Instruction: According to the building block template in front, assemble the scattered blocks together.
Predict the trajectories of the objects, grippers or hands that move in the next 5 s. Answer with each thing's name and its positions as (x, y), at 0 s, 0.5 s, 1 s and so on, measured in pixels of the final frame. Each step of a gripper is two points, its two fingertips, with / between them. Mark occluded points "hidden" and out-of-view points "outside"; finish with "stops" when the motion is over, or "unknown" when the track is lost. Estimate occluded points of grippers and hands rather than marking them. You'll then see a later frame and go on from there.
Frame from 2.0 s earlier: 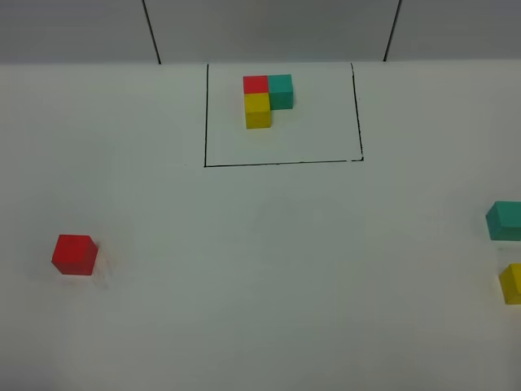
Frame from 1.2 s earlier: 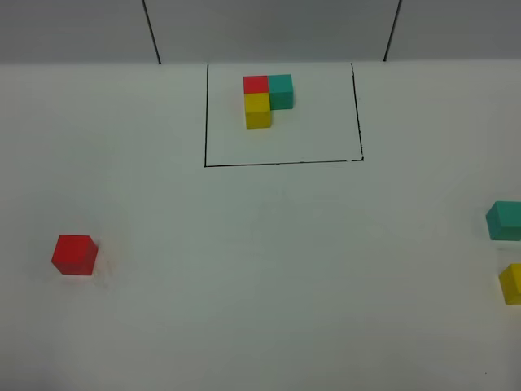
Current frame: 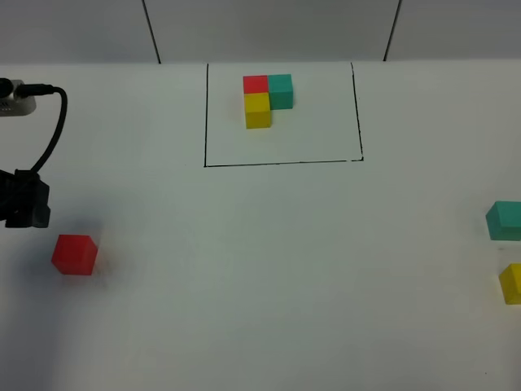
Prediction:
red cube: (75, 255) (75, 255) (75, 255) (75, 255) (74, 255) (68, 235) (99, 189) (174, 158) (254, 154) (281, 188) (282, 186)
left gripper: (41, 226)/(0, 230) (67, 238)/(0, 239) (90, 252)/(18, 250) (96, 262)/(27, 262) (96, 266)/(37, 266) (83, 245)/(38, 242) (116, 201)/(78, 195) (184, 175)/(162, 162) (246, 177)/(250, 154) (274, 211)/(277, 187) (275, 210)/(279, 185)

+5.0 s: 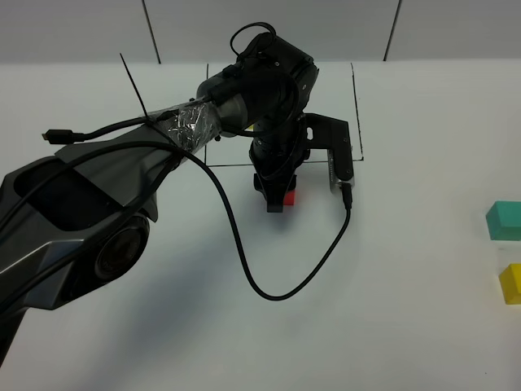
left gripper: (275, 211)/(278, 186) (279, 199)/(282, 176) (261, 165)/(257, 145) (172, 98)/(146, 86) (83, 190)/(41, 188) outside outside outside outside outside outside

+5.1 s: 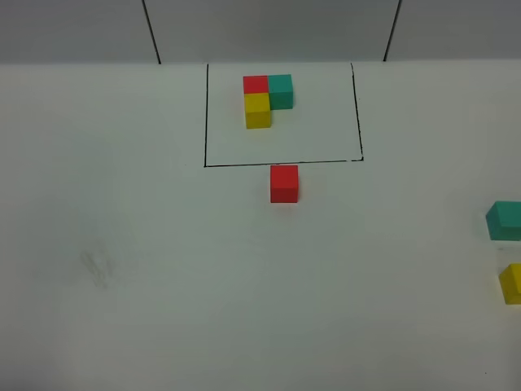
right gripper: outside outside outside outside outside outside (467, 208)/(519, 207) (473, 227)/(519, 226) (491, 252)/(519, 252) (502, 280)/(519, 280) (496, 291)/(519, 291)

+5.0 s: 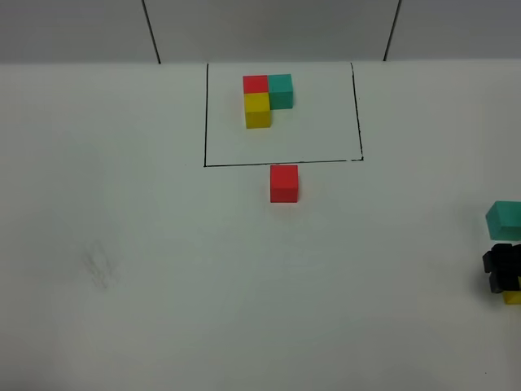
yellow cube: (518, 283) (516, 283) (447, 262) (362, 246) (299, 222) (289, 217) (281, 213) (279, 211) (281, 209) stops
right gripper: (495, 292)/(519, 292) (504, 292)/(519, 291) (433, 271)/(463, 271) (344, 253)/(382, 253) (281, 228)/(318, 227) (270, 223)/(308, 222) (262, 218)/(299, 219) (261, 217)/(298, 217) (262, 216)/(300, 216) (265, 216)/(302, 214) (264, 217)/(307, 215)

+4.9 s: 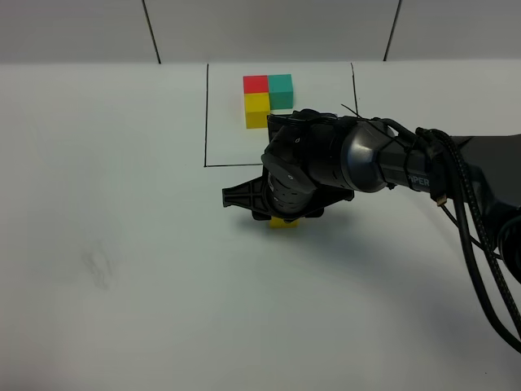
teal cube: hidden hidden (506, 221) (506, 221) (506, 221) (506, 221) (506, 221) (506, 221) (507, 221) (501, 218) (428, 191)
right gripper: (265, 216)/(302, 214) (262, 221)/(334, 216) (295, 183)/(371, 169) (386, 192)/(436, 184) (477, 202)/(500, 199) (492, 207)/(519, 206) (483, 214)/(519, 213) (490, 222)/(519, 222) (482, 229)/(519, 228) (489, 227)/(511, 224) (428, 205)/(430, 188)

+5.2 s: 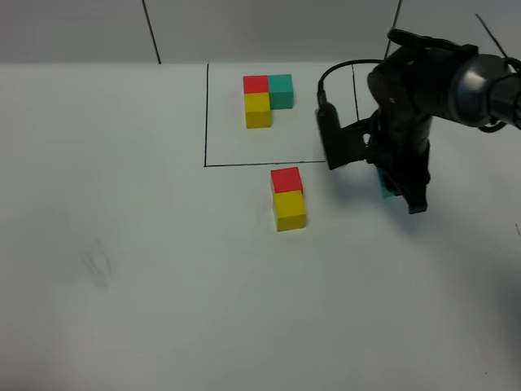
teal cube: (393, 178) (337, 183) (317, 182) (316, 184) (314, 185) (309, 186) stops
right gripper: (398, 194)/(391, 171) (344, 197)/(337, 174) (323, 198)/(319, 174) (321, 199)/(318, 176) (319, 200)/(317, 177) (314, 201)/(311, 178) (313, 201)/(311, 178) (315, 203)/(312, 176) (326, 196)/(321, 166) (419, 173)/(418, 147) (519, 151)/(519, 130)

